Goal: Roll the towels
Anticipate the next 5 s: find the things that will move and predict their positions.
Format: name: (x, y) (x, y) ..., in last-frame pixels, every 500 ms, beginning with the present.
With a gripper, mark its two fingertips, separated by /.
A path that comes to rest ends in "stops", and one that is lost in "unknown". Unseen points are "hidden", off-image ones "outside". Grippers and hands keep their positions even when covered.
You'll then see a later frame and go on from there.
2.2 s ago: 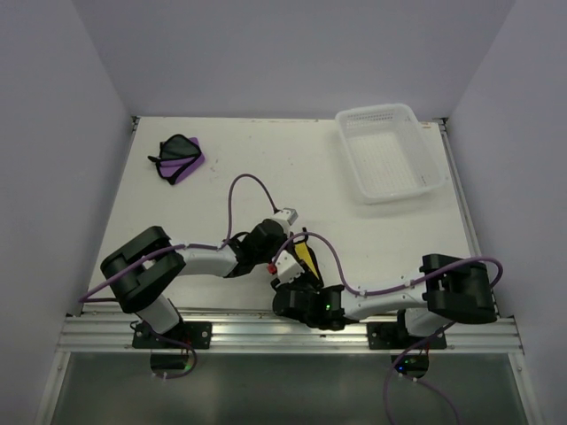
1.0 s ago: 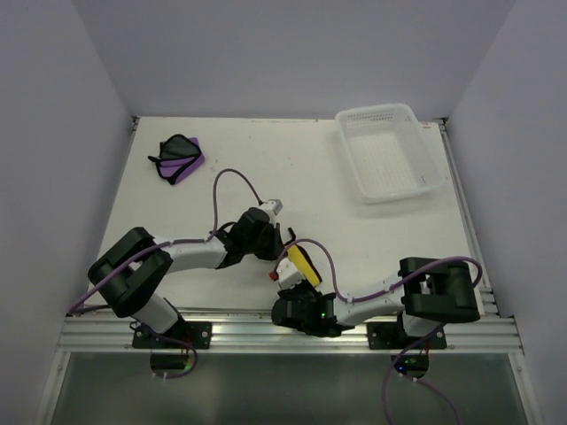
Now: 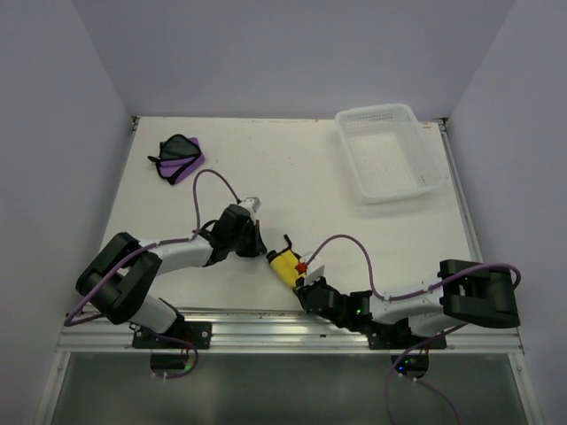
yellow towel: (289, 269) (297, 267) (293, 266) (290, 264) (273, 273) (274, 276) (275, 276) (277, 277) stops
robot's left gripper: (266, 250)/(266, 250) (262, 247)/(262, 247) (262, 245)/(262, 245) (267, 241)/(267, 241) (264, 243)/(264, 243) (263, 263)/(263, 263) (269, 266)/(269, 266) (273, 265)/(273, 265) (278, 263)/(278, 263) stops
robot's right gripper: (294, 289)/(296, 288) (301, 288)/(303, 287) (307, 278)/(308, 278) (291, 277)/(292, 278) (273, 286)/(274, 286) (274, 289)/(275, 290) (274, 289)/(275, 290) (275, 290)/(276, 290) (275, 286)/(279, 290) (282, 267)/(294, 267) (268, 304)/(282, 287)

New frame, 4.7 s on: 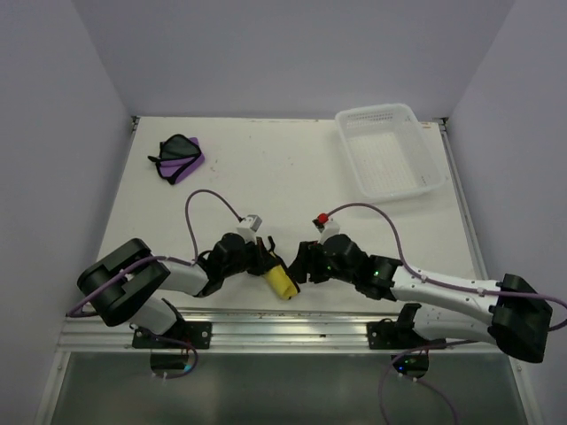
robot's left gripper: (278, 261)/(278, 261) (280, 259)/(280, 259) (280, 259)/(280, 259) (281, 259)/(281, 259) (280, 262)/(280, 262) (279, 263)/(279, 263) (273, 256)/(273, 256) (260, 241)/(260, 241) (262, 240)/(262, 240) (265, 248)/(265, 248) (269, 251)/(269, 251)
robot's right gripper: (286, 273)/(302, 269) (269, 299)/(283, 282) (274, 297)/(285, 280) (281, 292)/(284, 289) (289, 294)/(290, 293) (291, 294)/(292, 293) (286, 296)/(287, 295) (283, 297)/(284, 296) (285, 297)/(286, 297) (286, 295)/(287, 294) (289, 293)/(290, 293)

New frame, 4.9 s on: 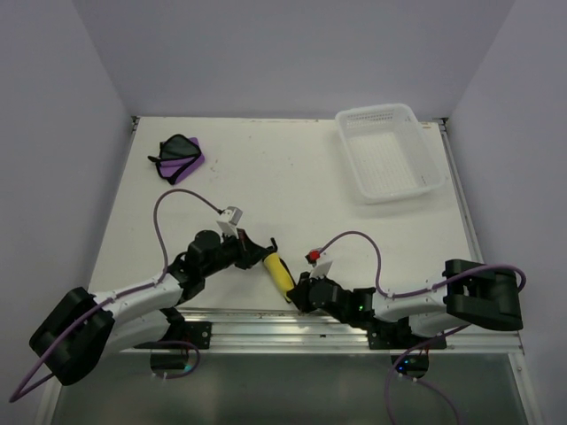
robot's left gripper: (268, 251)/(268, 251) (276, 259)/(276, 259) (280, 262)/(280, 262) (280, 263)/(280, 263) (281, 262)/(281, 262) (282, 261)/(282, 261) (282, 262)/(282, 262) (280, 262)/(280, 262) (281, 260)/(281, 260) stops
robot's right gripper: (289, 293)/(290, 293) (288, 293)/(289, 293) (289, 293)/(290, 293) (288, 294)/(295, 292) (296, 295)/(308, 290) (284, 292)/(306, 278) (273, 280)/(293, 267) (276, 281)/(293, 268) (283, 282)/(300, 270) (285, 279)/(297, 272) (289, 278)/(298, 273)

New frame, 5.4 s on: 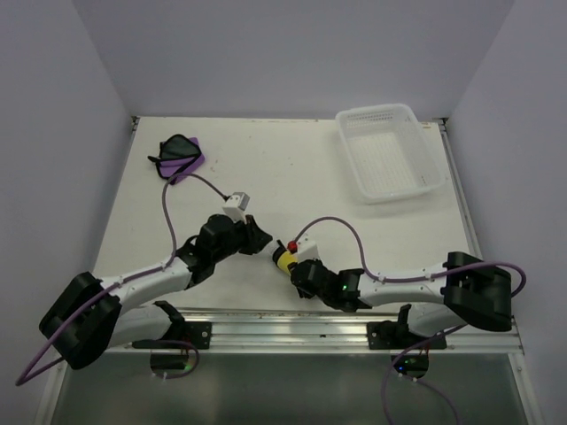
yellow towel: (291, 268) (303, 233) (314, 198) (347, 164) (366, 154) (365, 166) (363, 171) stops
robot's left gripper: (267, 236)/(271, 237) (232, 198)/(256, 199) (186, 191)/(222, 189) (181, 195)/(217, 194) (182, 196)/(218, 195) (183, 196)/(218, 195) (183, 196)/(219, 195) (184, 196)/(220, 196) (184, 196)/(220, 196) (185, 198)/(218, 195) (166, 151)/(196, 140)
robot's right gripper: (296, 280)/(306, 274) (302, 256)/(313, 252) (316, 210)/(326, 208) (354, 160)/(365, 160) (365, 163)/(375, 162) (362, 170)/(373, 168) (359, 178)/(371, 176) (357, 181)/(373, 178) (358, 168)/(377, 166) (344, 146)/(365, 141) (327, 214)/(341, 207)

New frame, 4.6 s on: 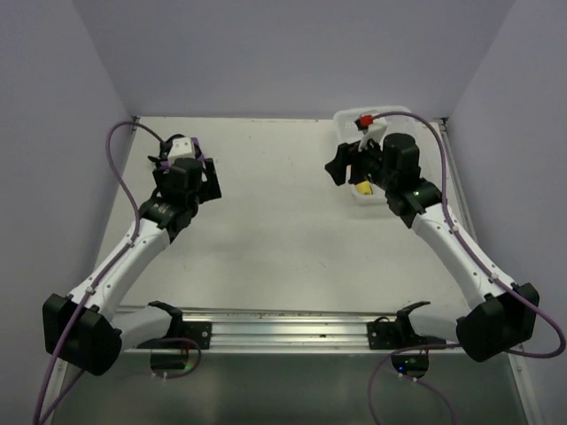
purple and black towel: (179, 158) (179, 158) (179, 158) (179, 158) (182, 161) (190, 141) (185, 188) (223, 235) (240, 242) (227, 241) (228, 244)
robot's left gripper: (179, 190)/(212, 184) (168, 137)/(197, 126) (163, 149)/(187, 139) (159, 150)/(177, 142) (170, 147)/(171, 147) (180, 108)/(181, 108) (178, 156)/(178, 155) (229, 202)/(230, 202) (227, 210)/(227, 210) (219, 210)/(220, 210) (227, 214)/(228, 214)
robot's right gripper: (328, 166)/(347, 158) (326, 219)/(338, 212) (322, 226)/(331, 220) (321, 227)/(329, 221) (321, 227)/(329, 222) (324, 230)/(332, 225) (330, 236)/(338, 231) (330, 239)/(338, 233) (318, 247)/(326, 240) (262, 257)/(276, 245) (234, 244)/(251, 232)

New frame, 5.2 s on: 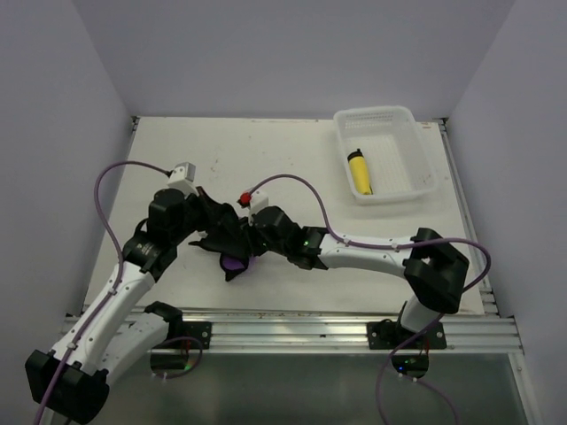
purple and black towel: (226, 243) (222, 233) (236, 241) (261, 254) (267, 257) (267, 257) (267, 257) (267, 257) (267, 258) (265, 254) (263, 251)
robot's left gripper: (226, 208)/(226, 208) (209, 184)/(210, 184) (239, 196)/(239, 196) (247, 192)/(274, 193) (235, 197)/(255, 195) (240, 188)/(253, 187) (238, 191)/(248, 190) (243, 192)/(243, 192) (239, 192)/(239, 192) (239, 186)/(239, 186) (237, 182)/(237, 182)
robot's right gripper: (240, 241)/(245, 238) (217, 233)/(217, 233) (260, 230)/(260, 230) (292, 243)/(304, 242) (319, 227)/(326, 227) (326, 228)/(328, 228) (328, 228)/(330, 228) (328, 231)/(333, 231) (324, 232)/(330, 232) (317, 224)/(325, 225) (317, 222)/(323, 222)

